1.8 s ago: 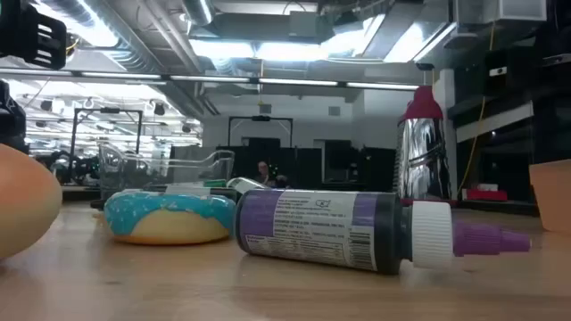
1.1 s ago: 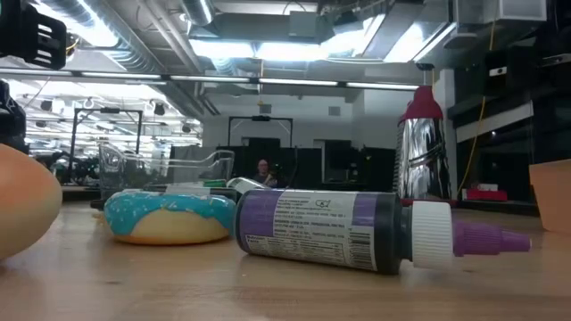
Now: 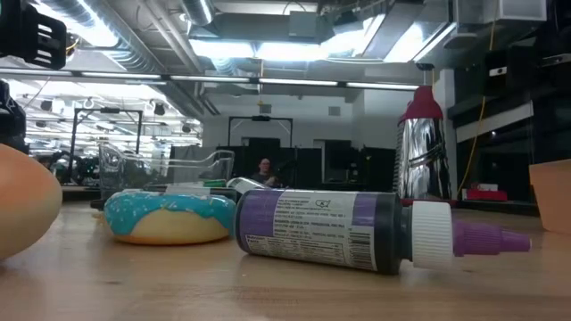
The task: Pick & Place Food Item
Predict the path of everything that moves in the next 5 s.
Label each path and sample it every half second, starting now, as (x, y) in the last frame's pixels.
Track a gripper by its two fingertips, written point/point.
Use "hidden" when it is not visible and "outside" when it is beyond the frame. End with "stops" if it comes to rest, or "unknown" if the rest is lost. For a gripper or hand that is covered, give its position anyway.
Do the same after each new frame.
robot's left gripper: outside outside outside outside outside outside outside outside (121, 56)/(112, 27) (122, 54)/(111, 29) (119, 52)/(103, 31)
robot's right gripper: (569, 25)/(511, 44) (569, 25)/(511, 43) (569, 25)/(511, 43) (556, 27)/(503, 41) outside outside/(488, 8) outside/(481, 14) (494, 9)/(465, 26) (454, 32)/(445, 50) (461, 16)/(448, 35) outside/(455, 11)

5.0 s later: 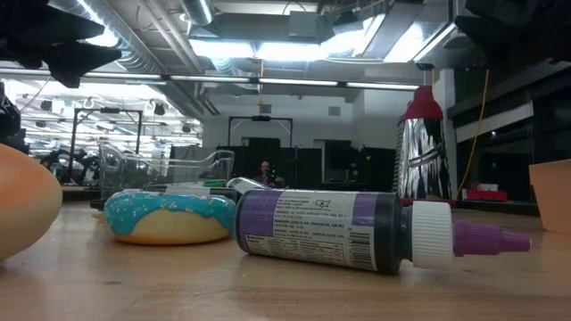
dark frosted toy donut: (16, 201) (16, 201) (16, 201) (16, 201) (16, 201) (17, 201) (19, 204) (19, 217) (20, 222) stops
robot's left gripper: (119, 52)/(103, 31) (118, 62)/(88, 34) (140, 89)/(105, 63) (88, 171)/(20, 151) (14, 180)/outside (11, 228)/outside outside outside outside outside outside

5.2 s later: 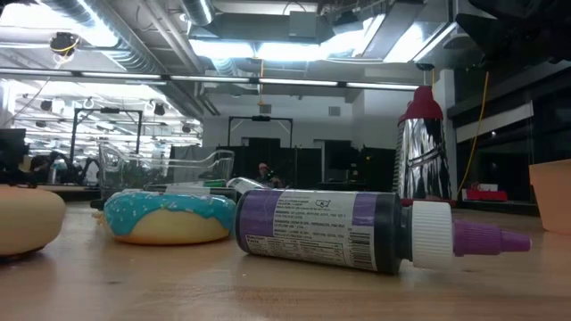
dark frosted toy donut: (20, 222) (20, 222) (20, 222) (20, 222) (20, 222) (20, 222) (20, 222) (20, 222) (20, 222) (20, 217) (6, 93)
robot's left gripper: outside outside outside outside outside outside (90, 17)/outside (92, 141)/(5, 112) (61, 210)/outside (2, 231)/outside outside
robot's right gripper: outside/(456, 10) outside/(455, 11) outside/(455, 12) outside/(455, 12) outside/(455, 12) outside/(455, 12) outside/(454, 13) outside/(452, 20) stops

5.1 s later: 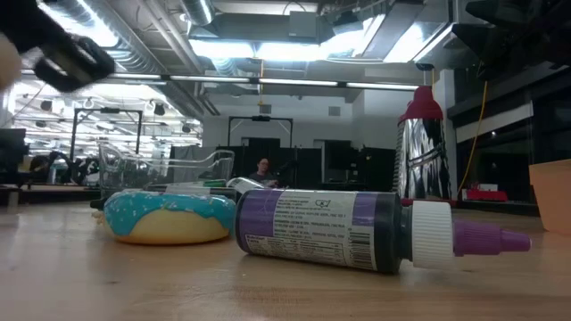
robot's left gripper: outside outside outside outside outside outside outside (106, 36)/outside (181, 126)/(128, 113) (179, 197)/(115, 202) (167, 219)/(106, 226)

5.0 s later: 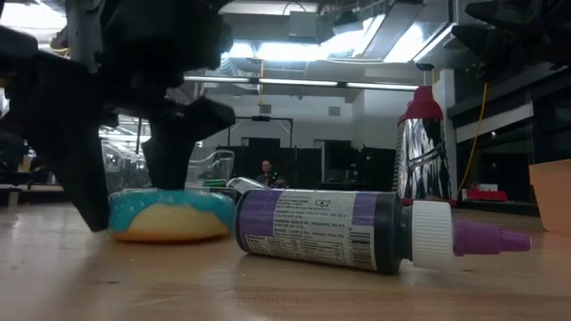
blue frosted toy donut: (170, 216) (166, 209) (102, 130) (20, 27) hidden hidden hidden hidden hidden hidden hidden
robot's left gripper: (167, 219)/(106, 226) (142, 228)/(117, 232) (104, 133)/(97, 131) outside outside outside outside outside outside outside (88, 29)/outside

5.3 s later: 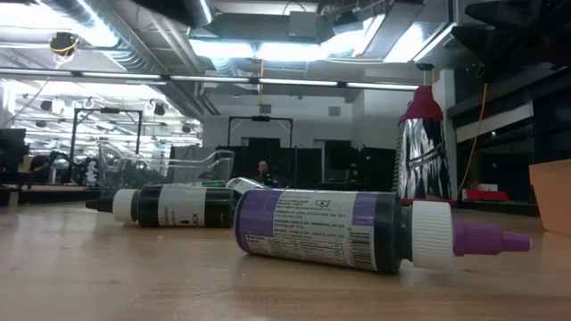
black food coloring bottle: (168, 206) (168, 206) (168, 206) (168, 206) (168, 206) (164, 207) (159, 208) (154, 209) (151, 210) (148, 211) (146, 211)
green food coloring bottle: (174, 201) (174, 201) (174, 201) (174, 201) (174, 201) (159, 202) (140, 203) (121, 205) (114, 205) (108, 206) (104, 206)
red and white snack packet: (268, 195) (268, 195) (268, 195) (268, 195) (268, 195) (261, 196) (253, 196) (244, 196) (270, 169) (304, 135) (331, 108)
robot's left gripper: (197, 26)/(183, 11) (247, 64)/(243, 55) (261, 73)/(264, 62) (263, 73)/(270, 65) (202, 95)/(204, 78) (182, 78)/(179, 56) (182, 74)/(176, 50) stops
robot's right gripper: (466, 1)/(452, 23) (454, 14)/(444, 36) (419, 39)/(419, 59) (336, 71)/(345, 85) (321, 104)/(334, 115) (338, 185)/(356, 195) (297, 197)/(317, 210) (277, 198)/(284, 202) (270, 186)/(270, 187) (289, 97)/(289, 97) (363, 49)/(363, 49)

